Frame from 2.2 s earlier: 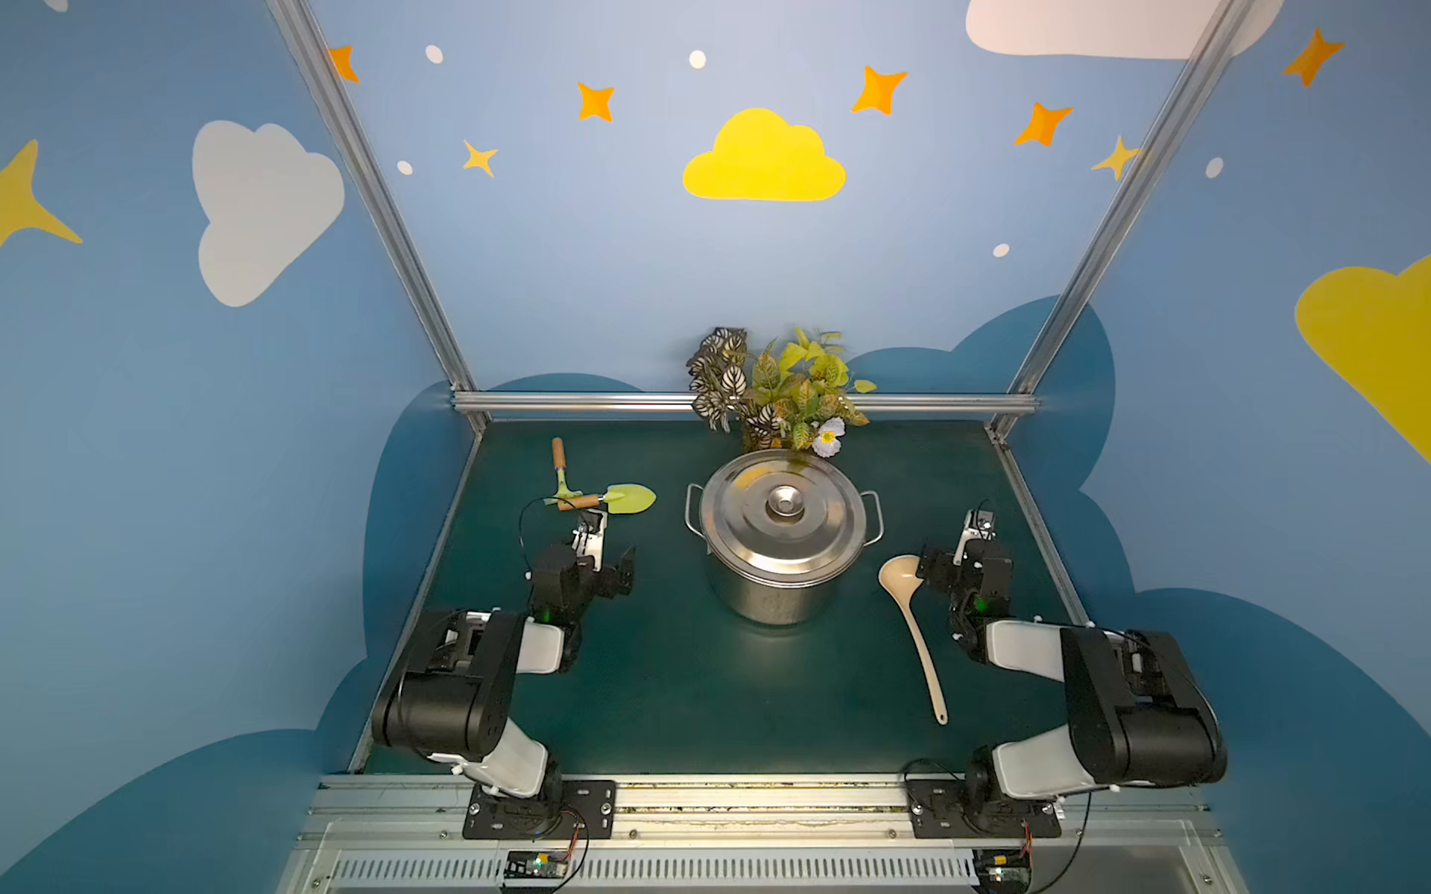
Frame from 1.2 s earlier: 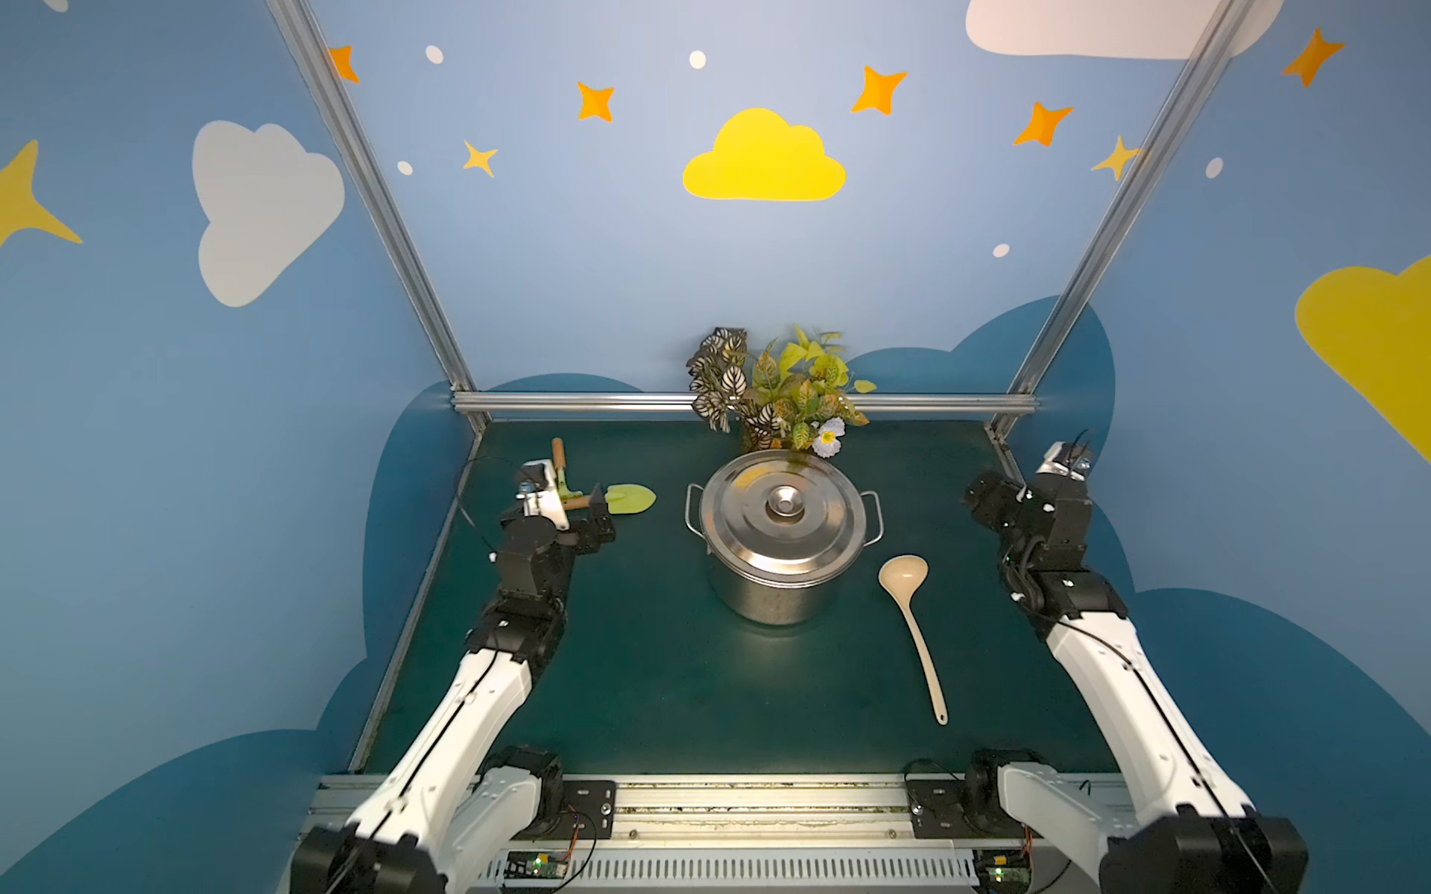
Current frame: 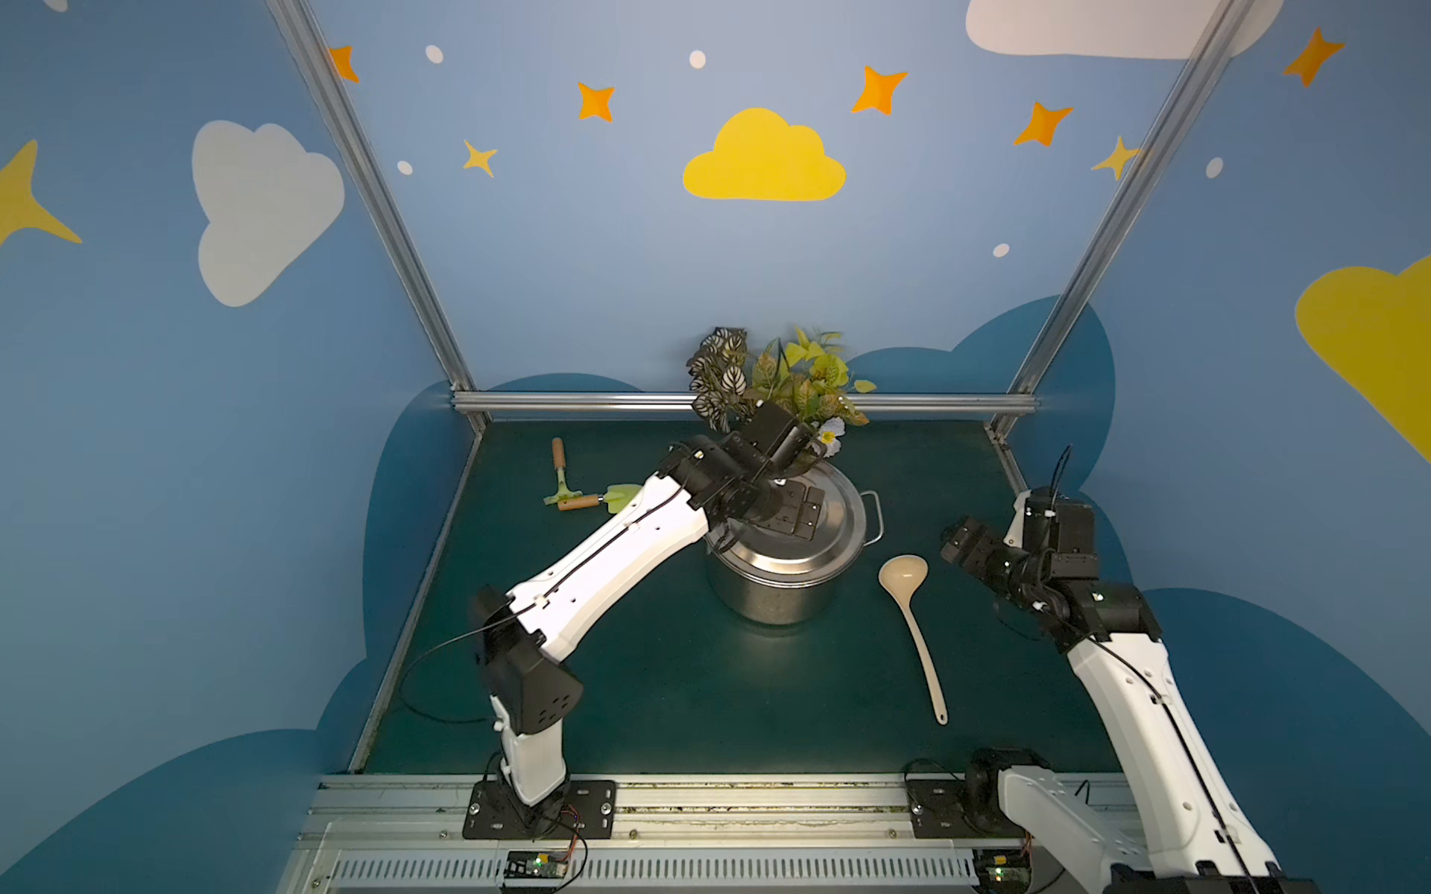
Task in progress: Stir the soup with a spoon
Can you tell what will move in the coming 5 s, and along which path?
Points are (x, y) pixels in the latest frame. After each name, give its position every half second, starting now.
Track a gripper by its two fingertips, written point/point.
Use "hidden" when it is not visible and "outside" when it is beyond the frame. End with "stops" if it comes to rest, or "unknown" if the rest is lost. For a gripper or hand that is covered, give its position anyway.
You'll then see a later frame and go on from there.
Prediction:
steel pot lid: (783, 516) (783, 516) (783, 516) (783, 516) (780, 511) (729, 544) (639, 642) (648, 653) (650, 659) stops
left gripper: (818, 501)/(807, 534) (811, 504)/(790, 530) (803, 508)/(777, 523) (797, 512)/(771, 515) (790, 505)/(770, 506) (741, 535)/(723, 540) (653, 632)/(635, 637) (659, 643)/(641, 647) (660, 649)/(641, 652) (660, 649)/(641, 659) (669, 633)/(655, 655)
right gripper: (955, 530)/(941, 557) (953, 533)/(940, 560) (952, 534)/(938, 562) (950, 534)/(937, 563) (952, 535)/(938, 563) (956, 536)/(941, 564) (958, 539)/(945, 569) (945, 575)/(933, 603) (926, 604)/(919, 632) (914, 622)/(914, 647) (912, 626)/(915, 645)

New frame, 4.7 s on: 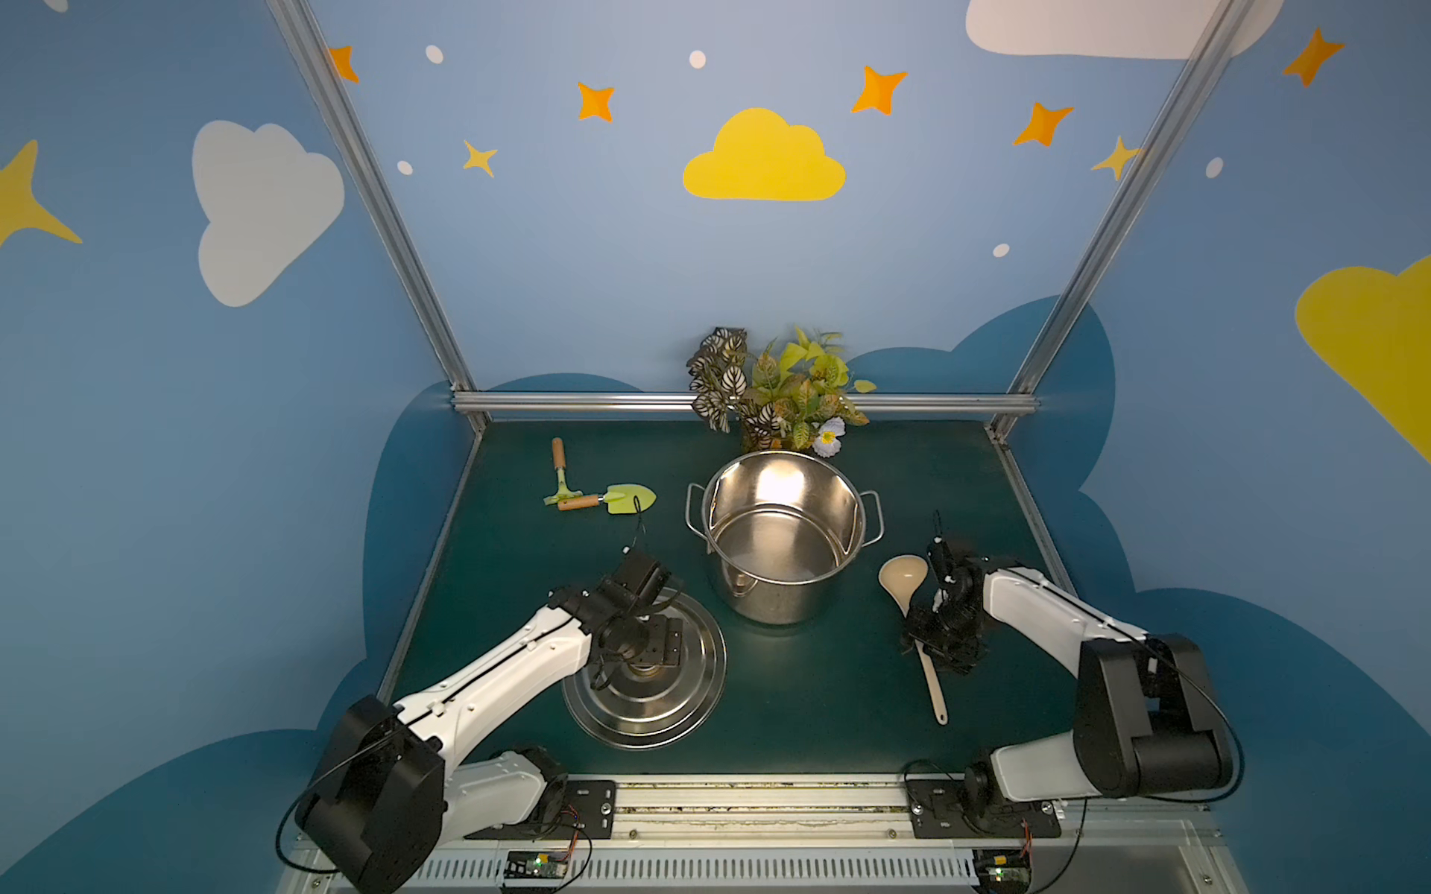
beige ladle: (912, 617) (920, 607) (928, 559) (867, 500) (836, 488) (836, 485) (833, 491) (776, 499) (749, 486) stops
left gripper: (662, 646)/(644, 662) (675, 624)/(663, 650) (727, 610)/(722, 646) (827, 614)/(808, 642) (836, 587)/(822, 606) (829, 567)/(823, 583) (822, 566)/(820, 577) (798, 567)/(796, 574) (785, 549)/(785, 555) (790, 540)/(790, 547) (793, 537)/(793, 544)
right gripper: (912, 628)/(915, 650) (912, 625)/(916, 641) (910, 597)/(915, 606) (847, 549)/(849, 557) (820, 539)/(822, 550) (816, 539)/(819, 550) (820, 540)/(822, 563) (808, 577)/(814, 593) (772, 578)/(783, 601) (779, 575)/(790, 603) (788, 573)/(797, 595)

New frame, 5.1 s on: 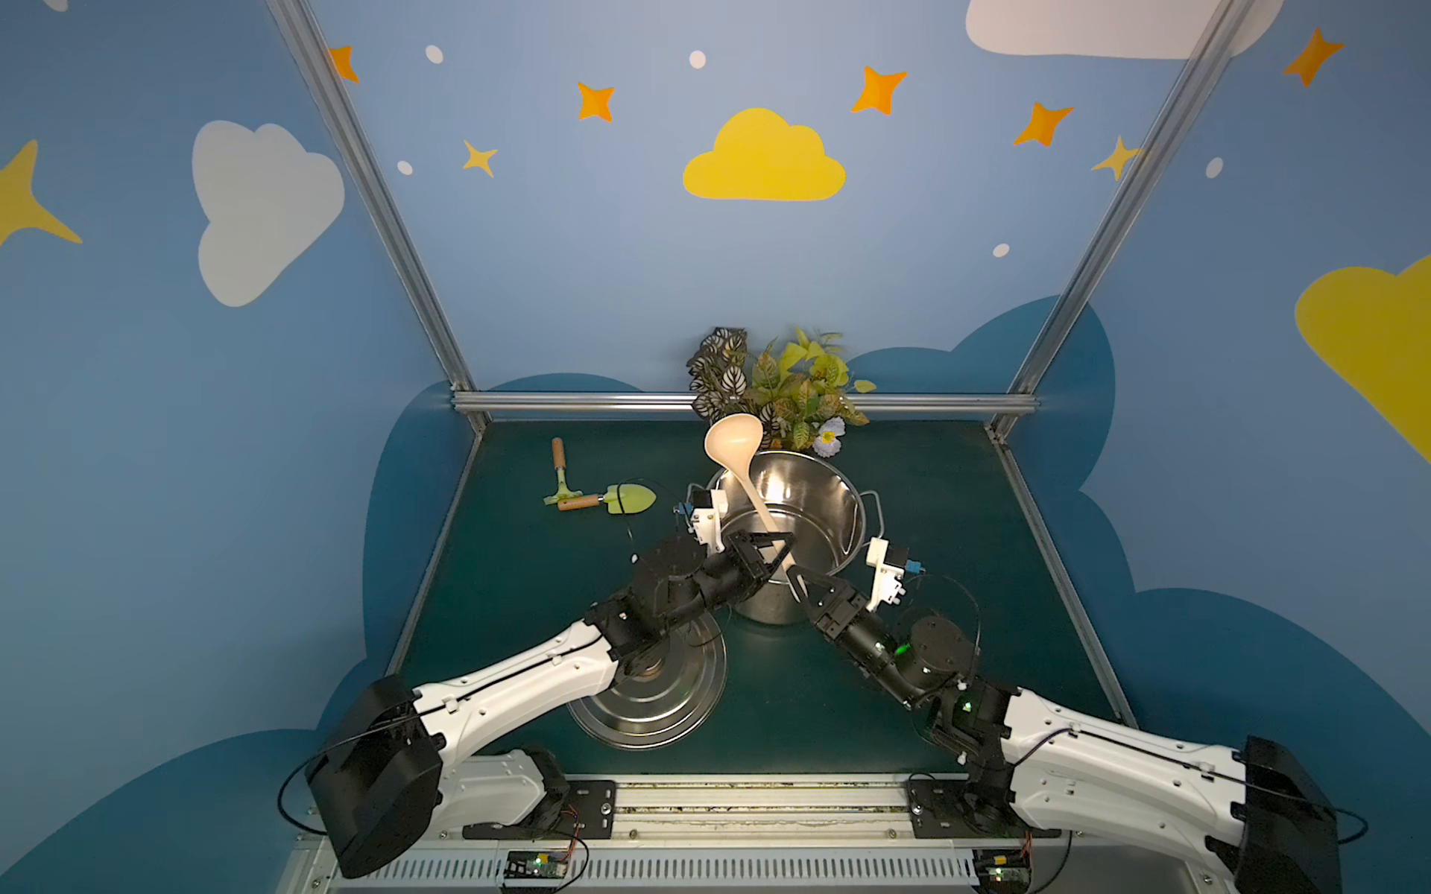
beige ladle: (747, 478) (747, 485) (852, 440) (822, 482) (801, 498) (786, 498) (773, 507) (794, 527) (807, 494) (754, 521) (798, 545)
left gripper: (794, 536)/(794, 543) (796, 536)/(796, 543) (749, 532)/(749, 543) (707, 522)/(707, 535) (692, 520)/(692, 532) stops
right gripper: (789, 572)/(798, 592) (796, 574)/(803, 586) (901, 530)/(906, 548) (877, 520)/(878, 532) (853, 506)/(854, 515) (825, 491)/(829, 500) (802, 491)/(806, 500) (818, 512)/(823, 521) (825, 481)/(830, 489) (776, 501)/(780, 510) (821, 532)/(825, 541)

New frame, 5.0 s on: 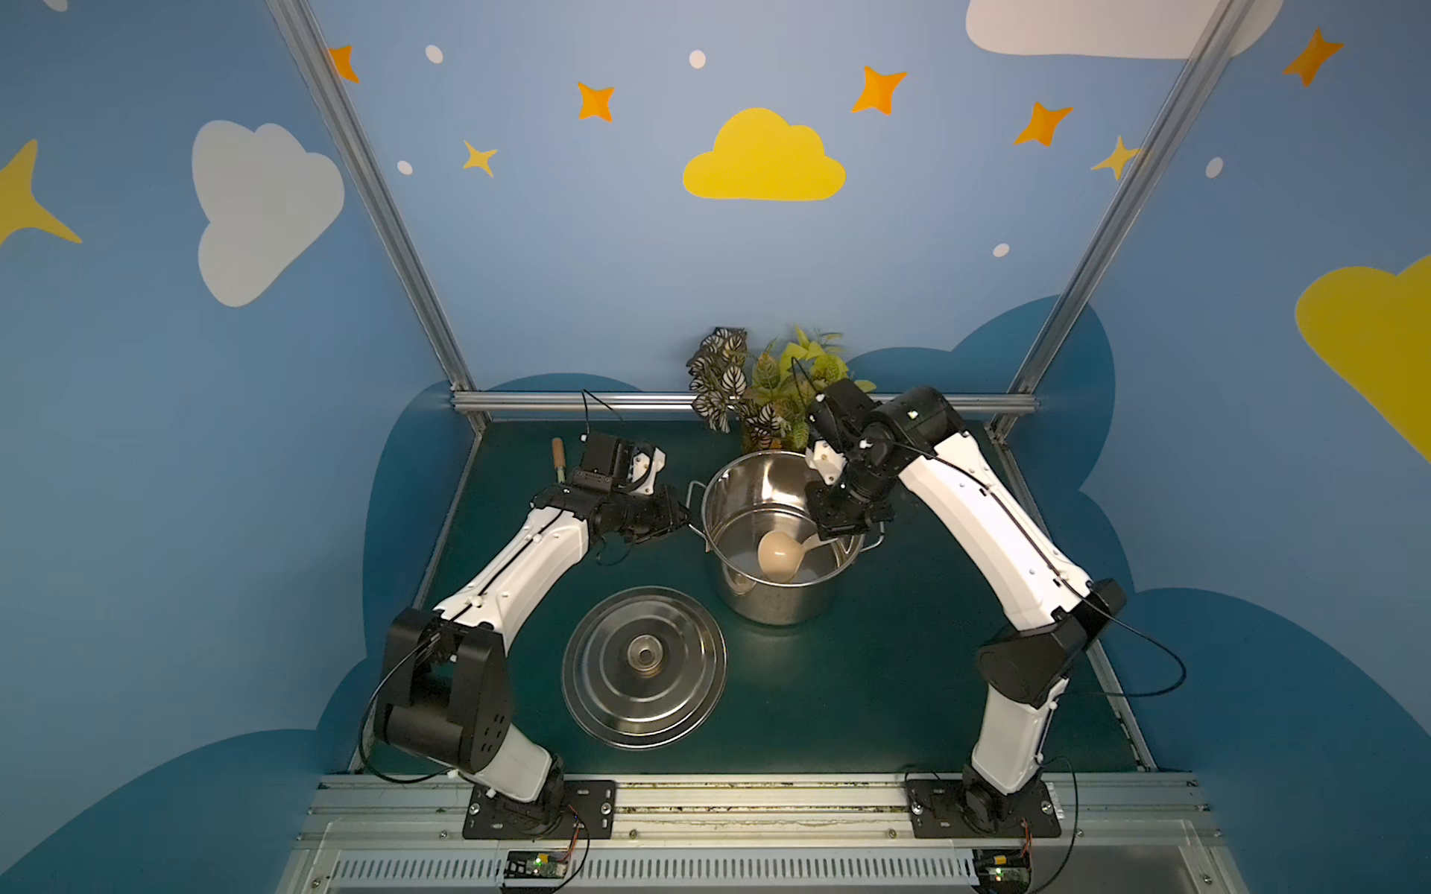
beige ladle: (798, 545) (814, 503) (759, 525) (790, 547) (824, 526) (762, 517) (762, 556) (833, 534) (781, 523) (774, 529) (816, 544)
right gripper: (821, 532)/(825, 541) (827, 489)/(832, 498) (780, 508)/(784, 517) (812, 531)/(817, 540) (839, 509)/(843, 518) (784, 495)/(788, 504) (787, 540)/(791, 549) (847, 518)/(852, 527) (797, 502)/(802, 511) (790, 510)/(795, 518) (825, 531)/(831, 538)

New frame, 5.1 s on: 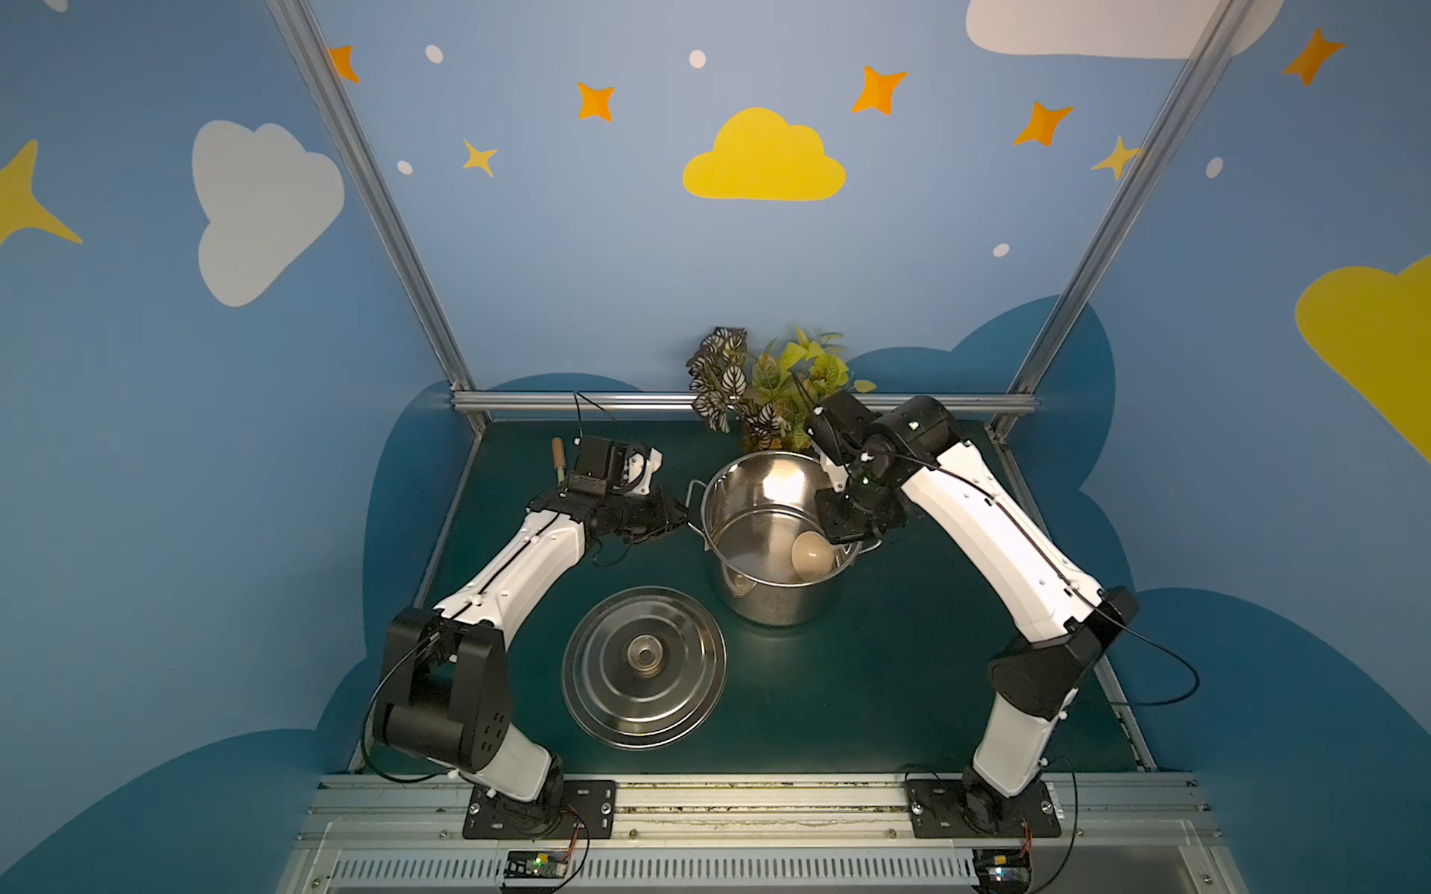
beige ladle: (827, 548) (800, 514) (756, 536) (768, 562) (823, 541) (795, 515) (762, 541) (776, 542) (812, 502) (764, 527) (780, 554)
right gripper: (834, 536)/(841, 543) (808, 501)/(814, 507) (772, 521)/(779, 528) (785, 552)/(792, 559) (828, 528)/(834, 535) (798, 496)/(805, 503) (777, 525)/(784, 531) (793, 532)/(800, 539) (819, 491)/(826, 498) (777, 508)/(783, 515) (795, 537)/(802, 544)

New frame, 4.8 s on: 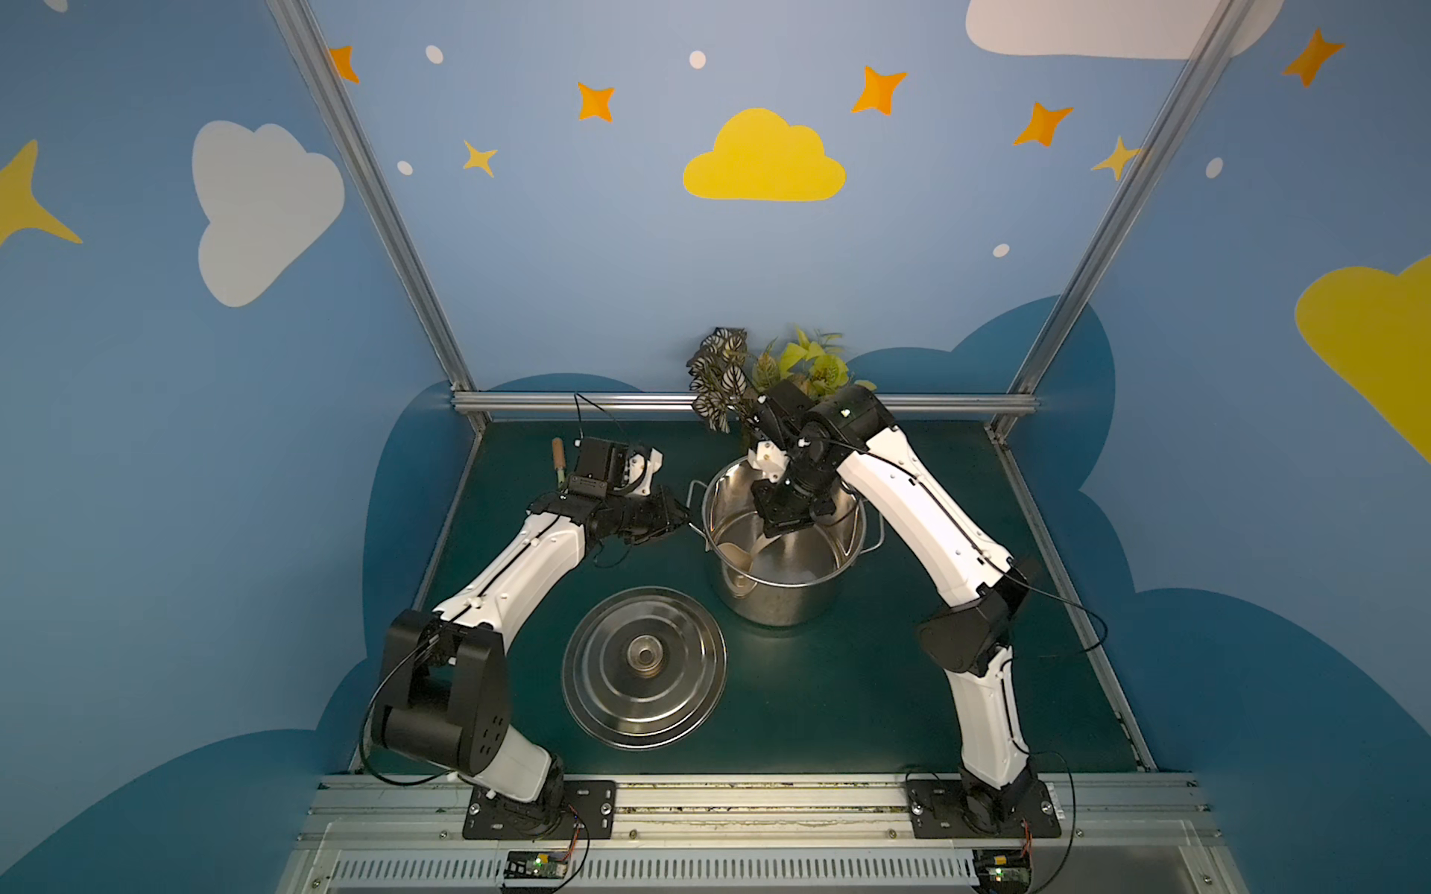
beige ladle: (749, 548) (816, 561) (799, 527) (783, 515) (770, 546) (821, 547) (813, 514) (773, 529) (765, 559) (822, 544) (809, 514)
right gripper: (765, 530)/(771, 536) (830, 545)/(836, 552) (812, 511)/(819, 517) (798, 499)/(805, 506) (791, 534)/(798, 540) (828, 536)/(835, 543) (817, 499)/(823, 506) (784, 513)/(790, 520) (783, 548)/(790, 554) (829, 533)/(836, 540) (814, 497)/(820, 504)

